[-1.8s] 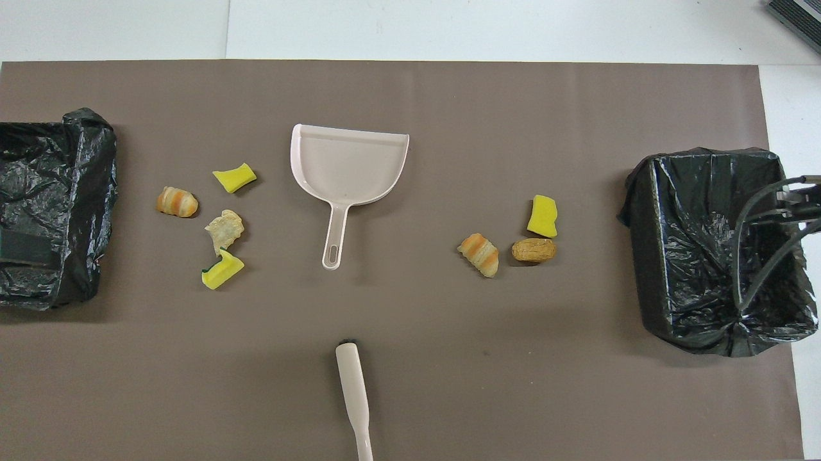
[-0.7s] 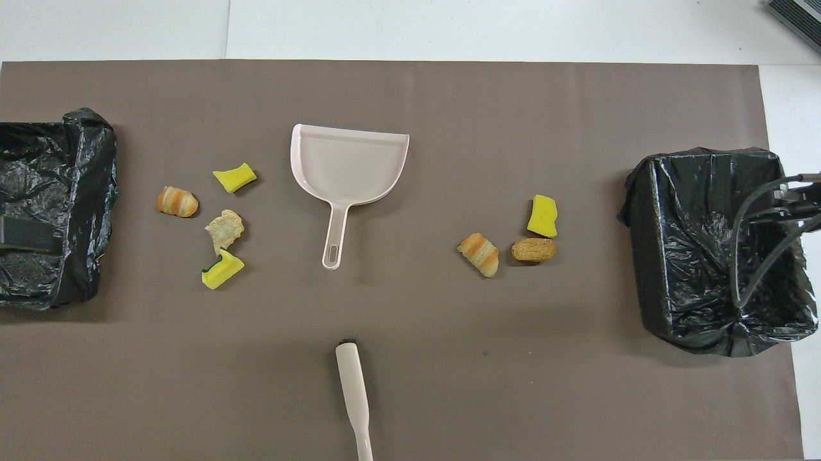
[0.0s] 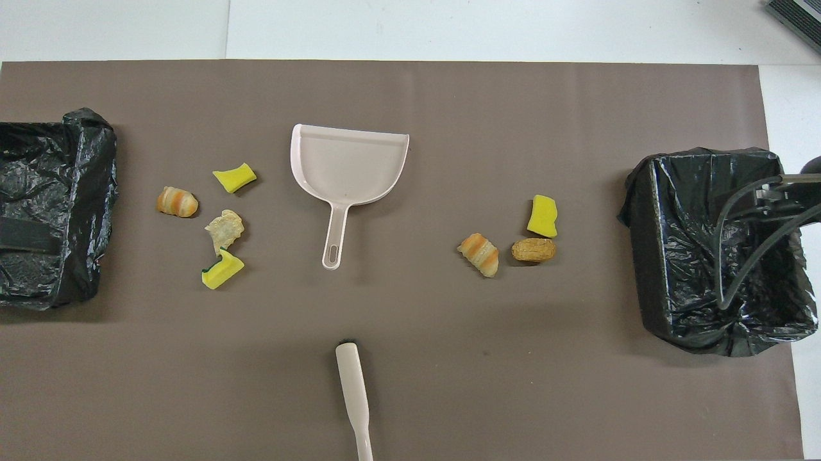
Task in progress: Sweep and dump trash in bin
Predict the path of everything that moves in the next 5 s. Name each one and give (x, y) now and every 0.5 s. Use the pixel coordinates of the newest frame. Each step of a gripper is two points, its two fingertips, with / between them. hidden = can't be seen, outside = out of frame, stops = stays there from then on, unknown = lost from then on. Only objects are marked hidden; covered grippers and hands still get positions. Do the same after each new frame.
robot's left gripper: (50, 246)/outside (50, 246)/outside (50, 246)/outside (50, 246)/outside (78, 270)/outside (208, 314)/(135, 333) (319, 360)/(257, 379) (375, 409)/(321, 424) (382, 428)/(332, 441) (399, 458)/outside outside
robot's right gripper: (775, 214)/(704, 215) (771, 213)/(700, 215) (771, 213)/(700, 215) (768, 213)/(697, 215) (765, 211)/(694, 213) (749, 208)/(681, 210) stops

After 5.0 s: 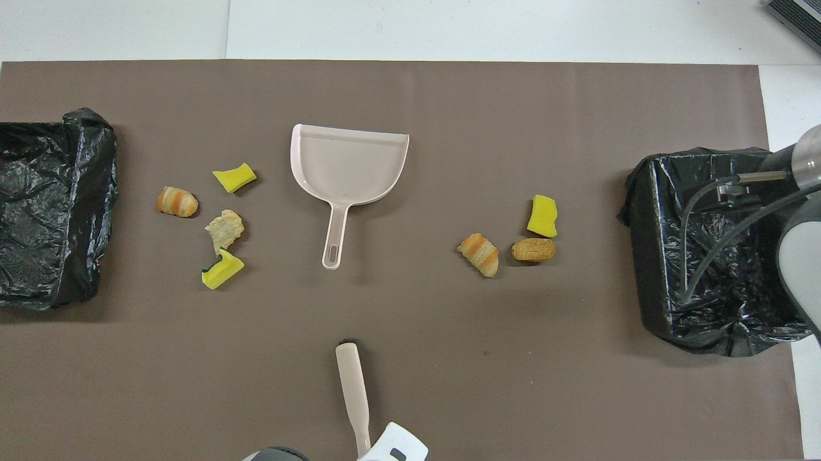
pale pink hand brush: (357, 410) (345, 394) (303, 362) (189, 295) (126, 255) (133, 244) (126, 228) (126, 228) (127, 225) (131, 225) (135, 219)
robot's left gripper: outside (368, 452)/(354, 456) (325, 403)/(310, 407) (193, 346)/(176, 350) (145, 304)/(129, 307) (132, 276)/(116, 279) (132, 275)/(117, 277) (133, 274)/(118, 277) (133, 272)/(118, 274) (136, 268)/(121, 270) (145, 263)/(130, 265)
robot's right gripper: (756, 208)/(687, 210) (754, 208)/(686, 210) (700, 194)/(641, 195) (596, 186)/(546, 182) (491, 199)/(442, 186) (401, 221)/(354, 204) (345, 224)/(298, 211) (356, 219)/(309, 213) (354, 248)/(307, 241) (363, 260)/(316, 253) (366, 244)/(331, 240)

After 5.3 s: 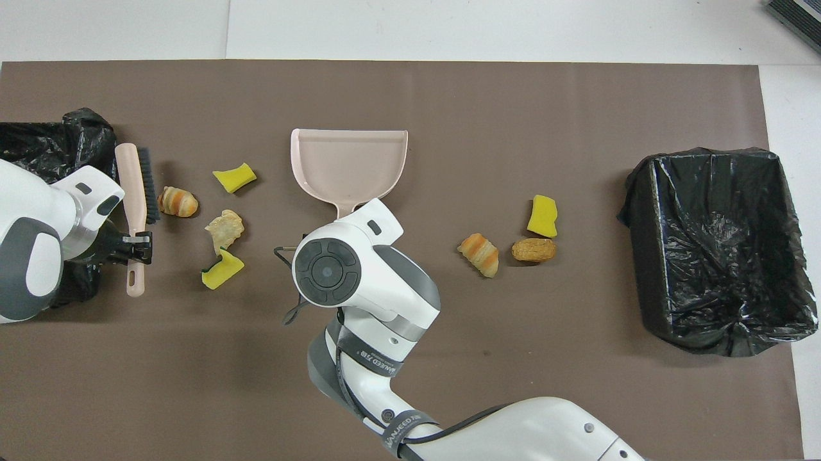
pale pink dustpan: (349, 177) (351, 176) (363, 169) (383, 158) (392, 212) (397, 218) (396, 222) (391, 232) stops
pale pink hand brush: (135, 213) (150, 216) (169, 221) (189, 225) (178, 223) (221, 248) (262, 263) (317, 279) (280, 290) (273, 311) (316, 314)
striped croissant piece: (177, 202) (179, 203) (197, 208) (225, 216) (225, 216) (253, 219) (292, 230) (353, 248) (364, 252) stops
pale bread chunk: (224, 229) (224, 229) (231, 233) (243, 239) (244, 239) (258, 246) (298, 260) (364, 275) (373, 279) stops
yellow sponge wedge: (235, 178) (235, 178) (235, 178) (235, 178) (235, 178) (254, 183) (285, 186) (322, 188) stops
notched yellow-green sponge piece: (222, 270) (222, 270) (223, 271) (224, 273) (224, 273) (232, 271) (264, 276) (322, 282) (328, 281) (333, 277) (336, 276)
robot's left gripper: (145, 256)/(131, 259) (158, 258)/(144, 260) (203, 273)/(189, 274) (170, 248)/(156, 251) (184, 266)/(171, 267) (243, 295)/(230, 296) (309, 316)/(296, 318) (346, 326)/(333, 329) (272, 312)/(259, 320) (316, 350)/(304, 359) (358, 350)/(345, 357)
robot's right gripper: (366, 242)/(334, 238) (360, 239)/(343, 239) (390, 219)/(372, 222) (447, 202)/(435, 215) (462, 210)/(460, 227) (467, 212)/(465, 229) stops

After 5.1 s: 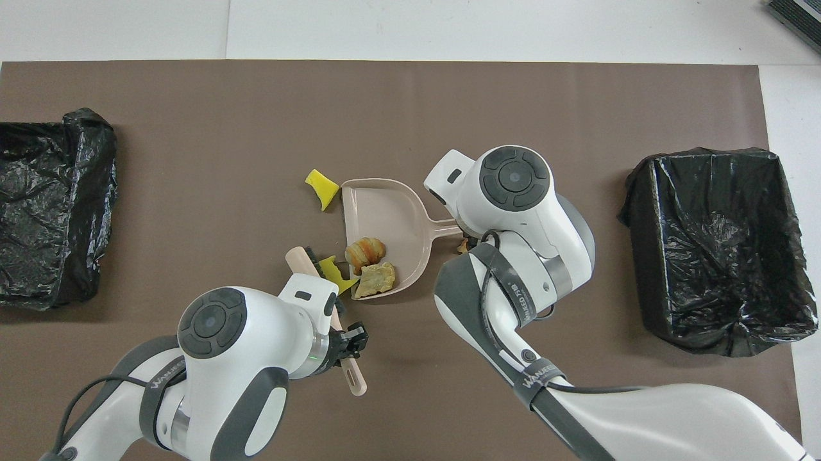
pale pink hand brush: (327, 315) (326, 321) (351, 309) (314, 281) (271, 219) (269, 201) (279, 222) (309, 256) (267, 249) (258, 252) (304, 263)
striped croissant piece: (366, 252) (366, 252) (386, 246) (390, 245) (390, 245) (390, 245) (390, 245) (390, 245) (391, 246) stops
pale bread chunk: (375, 279) (375, 279) (401, 267) (403, 266) (403, 266) (403, 266) (403, 266) (403, 266) (405, 267) stops
yellow sponge wedge: (322, 188) (322, 188) (322, 188) (322, 188) (322, 188) (324, 193) (337, 209) (359, 232) (365, 230) (368, 228) (372, 233)
notched yellow-green sponge piece: (336, 275) (336, 274) (364, 264) (344, 246) (307, 190) (304, 172) (313, 203) (340, 253) (303, 221) (291, 216) (329, 225)
robot's left gripper: (357, 350)/(344, 356) (348, 356)/(335, 362) (374, 346)/(361, 351) (289, 309)/(275, 308) (274, 263)/(261, 261) (254, 233)/(241, 231) (269, 281)/(256, 276) (311, 306)/(298, 304) (274, 284)/(261, 288) (287, 297)/(274, 302) (361, 321)/(348, 326)

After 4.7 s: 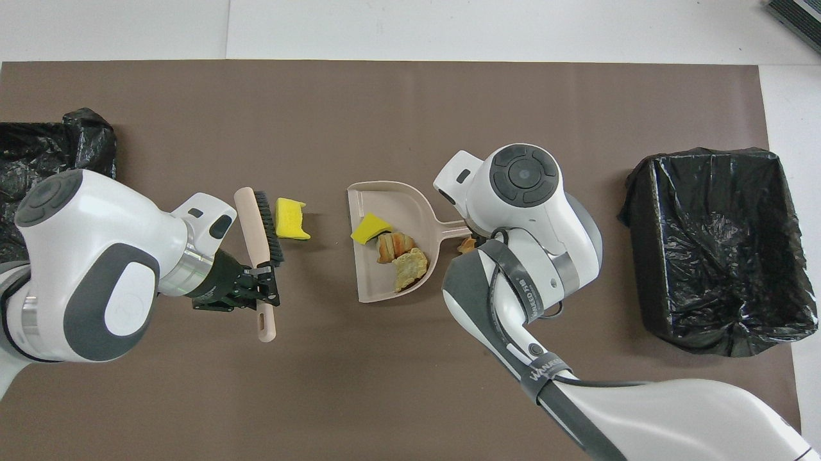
pale pink dustpan: (399, 238) (399, 238) (401, 238) (404, 237) (400, 238) (396, 237) (393, 232) (398, 231) (470, 185) (573, 171) (688, 198)
pale pink hand brush: (260, 256) (332, 268) (347, 320) (358, 345) (355, 359) (340, 373) (324, 387) (295, 375) (184, 269) (249, 271) (344, 312)
striped croissant piece: (395, 246) (398, 246) (411, 235) (414, 231) (409, 231) (405, 230) (401, 227) (406, 225) (476, 184) (575, 171) (689, 194)
pale bread chunk: (410, 268) (410, 268) (413, 261) (417, 259) (413, 260) (409, 260) (403, 258) (408, 256) (475, 217) (576, 207) (694, 231)
yellow sponge wedge: (369, 228) (373, 237) (378, 224) (380, 221) (375, 222) (370, 221) (366, 216) (373, 213) (440, 167) (541, 153) (652, 180)
notched yellow-green sponge piece: (291, 219) (352, 229) (368, 261) (387, 273) (389, 276) (378, 275) (366, 271) (370, 268) (434, 224) (536, 210) (651, 232)
robot's left gripper: (327, 299)/(315, 304) (370, 341)/(358, 345) (364, 369)/(350, 372) (358, 389)/(344, 388) (353, 406)/(339, 402) (327, 419)/(313, 414) (301, 440)/(286, 434) (218, 372)/(201, 370) (166, 316)/(150, 314) (249, 321)/(233, 321) (361, 360)/(346, 361)
robot's right gripper: (474, 217)/(476, 234) (474, 217)/(476, 234) (476, 217)/(478, 234) (480, 216)/(482, 232) (476, 217)/(477, 233) (469, 219)/(471, 235) (467, 219)/(468, 235) (494, 206)/(494, 223) (562, 176)/(562, 194) (658, 165)/(658, 184) (791, 185)/(793, 204)

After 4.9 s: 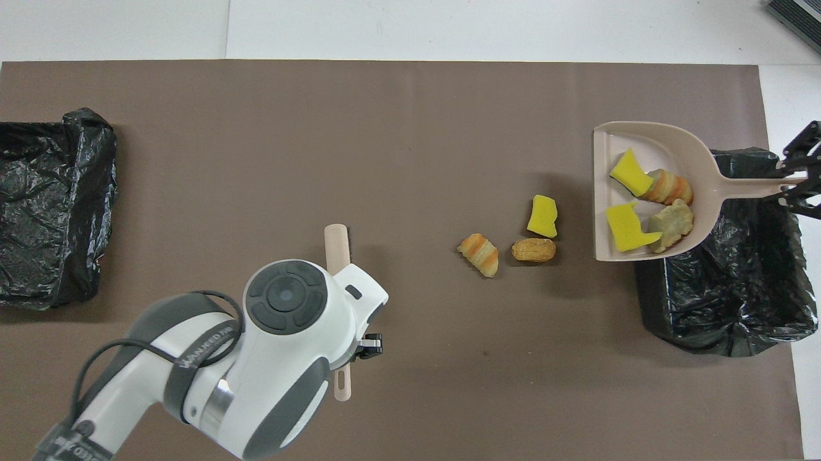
pale pink dustpan: (668, 191) (778, 231) (785, 248) (805, 250) (762, 224) (647, 178) (554, 152) (454, 154) (380, 160) stops
pale pink hand brush: (340, 309) (363, 329) (369, 332) (369, 332) (371, 335) stops
striped croissant piece: (667, 188) (788, 221) (726, 238) (694, 240) (680, 241) hidden hidden hidden (680, 241) stops
pale bread chunk: (671, 224) (794, 260) (721, 276) (691, 282) (677, 284) hidden hidden hidden (677, 284) stops
yellow sponge wedge: (631, 173) (742, 211) (698, 231) (684, 232) hidden hidden hidden hidden (679, 232) stops
notched yellow-green sponge piece: (630, 227) (745, 256) (690, 274) (696, 278) (699, 280) hidden hidden hidden (699, 280) stops
robot's left gripper: (348, 351)/(333, 352) (372, 371)/(358, 372) (377, 373)/(363, 374) (378, 371)/(361, 372) (382, 354)/(336, 359) (314, 297)/(262, 310) (168, 256)/(110, 269) (117, 240)/(51, 254) (102, 241)/(31, 254) (89, 255)/(13, 267) (88, 254)/(12, 266)
robot's right gripper: (764, 179)/(765, 198) outside outside outside outside (746, 207)/(734, 225) (571, 202)/(555, 211) (446, 214)/(429, 217) (380, 214)/(363, 213) (388, 231)/(352, 227) (387, 312)/(344, 310)

